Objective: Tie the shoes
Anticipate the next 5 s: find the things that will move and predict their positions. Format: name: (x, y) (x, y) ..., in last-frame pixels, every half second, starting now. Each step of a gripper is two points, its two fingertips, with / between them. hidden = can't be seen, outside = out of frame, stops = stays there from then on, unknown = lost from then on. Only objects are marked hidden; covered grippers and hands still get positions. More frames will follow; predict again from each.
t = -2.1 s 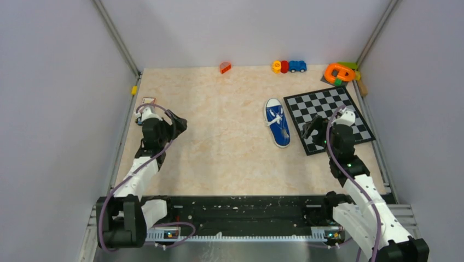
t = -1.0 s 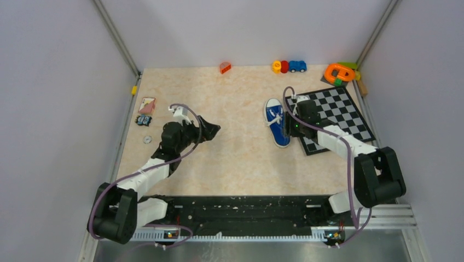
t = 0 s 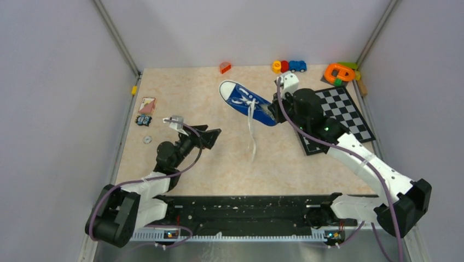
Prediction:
blue sneaker with white laces: (249, 103) (242, 101) (234, 101) (236, 98) (253, 107) (256, 137) (257, 145) stops
robot's left gripper: (208, 125)/(220, 129) (222, 125)/(233, 136) (237, 121)/(246, 135) (250, 127)/(250, 127) (248, 129)/(248, 129) (244, 133)/(244, 133) (247, 131)/(247, 131) (250, 135)/(250, 135) (251, 132)/(251, 132) (244, 128)/(244, 129) (240, 131)/(240, 131)
robot's right gripper: (269, 106)/(270, 106) (261, 106)/(261, 105) (258, 100)/(259, 100) (261, 98)/(261, 98) (272, 120)/(272, 120) (258, 138)/(265, 139) (258, 135)/(267, 131) (251, 130)/(257, 124) (248, 128)/(250, 124) (283, 114)/(283, 114) (295, 123)/(295, 123)

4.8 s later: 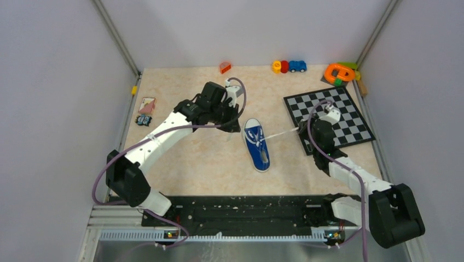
robot's left gripper: (239, 130)/(240, 130) (239, 126)/(239, 126) (212, 130)/(212, 130) (239, 127)/(239, 127) (263, 133)/(263, 133) (279, 136)/(296, 139) (262, 138)/(274, 146) (249, 135)/(257, 147) (256, 143)/(255, 149) (256, 144)/(255, 150) (253, 140)/(253, 147)
robot's right gripper: (301, 122)/(302, 123) (302, 121)/(302, 121) (312, 122)/(312, 122) (288, 109)/(288, 109) (282, 107)/(282, 107) (282, 105)/(282, 105) (285, 106)/(285, 106) (286, 115)/(286, 115) (286, 117)/(286, 117) stops

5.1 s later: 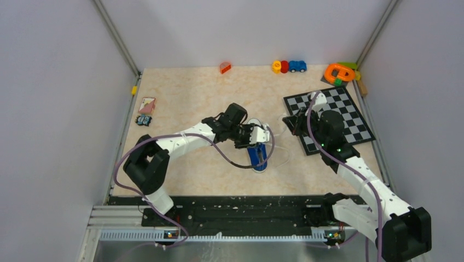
robot's left gripper: (254, 139)/(253, 147) (257, 138)/(257, 142) (256, 143)/(256, 143) (256, 143)/(256, 143) (257, 139)/(257, 139) (256, 136)/(256, 136) (254, 136)/(255, 140) (254, 141)/(253, 147) (257, 140)/(256, 146) stops
robot's right gripper: (284, 118)/(284, 118) (283, 119)/(283, 119) (283, 119)/(283, 119) (275, 136)/(275, 136) (265, 146)/(265, 146) (259, 142)/(259, 142) (264, 140)/(264, 140) (267, 144)/(267, 144) (268, 147)/(268, 147) (267, 149)/(267, 149) (261, 151)/(261, 151)

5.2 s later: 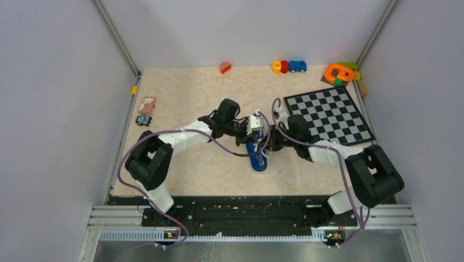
robot's left gripper: (258, 142)/(258, 142) (257, 144)/(257, 144) (254, 142)/(254, 145) (233, 118)/(245, 134) (246, 122)/(250, 127) (252, 132)/(254, 136) (253, 134)/(255, 137) (253, 136)/(256, 140) (257, 138)/(257, 138) (253, 134)/(253, 134) (247, 127)/(247, 127)
robot's right gripper: (257, 145)/(257, 145) (257, 139)/(257, 139) (257, 138)/(257, 138) (257, 138)/(257, 138) (257, 139)/(257, 139) (257, 139)/(257, 139) (257, 139)/(257, 139) (257, 139)/(257, 139) (257, 140)/(257, 140) (261, 139)/(262, 139) (268, 141)/(278, 139)

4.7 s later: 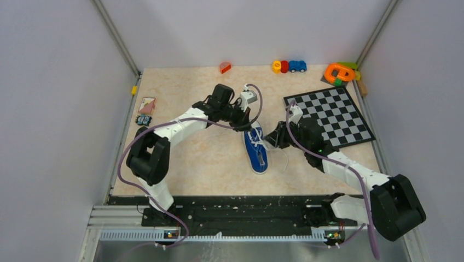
robot's left gripper: (252, 129)/(252, 129) (236, 122)/(236, 122) (218, 124)/(218, 124) (218, 126)/(218, 126) (217, 127)/(217, 127) (205, 138)/(205, 138) (205, 153)/(205, 153) (208, 147)/(214, 148) (220, 138)/(230, 146) (234, 142)/(239, 149) (235, 149)/(239, 155)
robot's right gripper: (265, 137)/(268, 136) (271, 145)/(281, 143) (269, 154)/(278, 151) (264, 147)/(270, 143) (263, 142)/(263, 142) (283, 132)/(283, 132) (291, 144)/(291, 144) (281, 145)/(288, 144) (279, 139)/(286, 137) stops

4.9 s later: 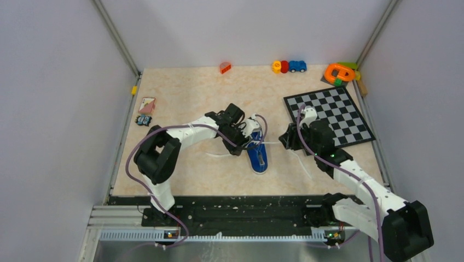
robot's left gripper: (235, 148)/(239, 155) (234, 152)/(236, 155) (235, 155)/(235, 155) (245, 143)/(245, 143) (243, 136)/(243, 136) (244, 130)/(244, 130) (243, 130)/(243, 130) (240, 130)/(240, 130) (240, 133)/(240, 133) stops
robot's right gripper: (280, 137)/(287, 136) (280, 136)/(287, 134) (282, 136)/(288, 134) (277, 139)/(283, 137) (268, 143)/(273, 141) (263, 139)/(268, 136) (264, 158)/(275, 158) (247, 159)/(258, 160) (249, 141)/(258, 139) (247, 136)/(252, 133) (244, 136)/(249, 133)

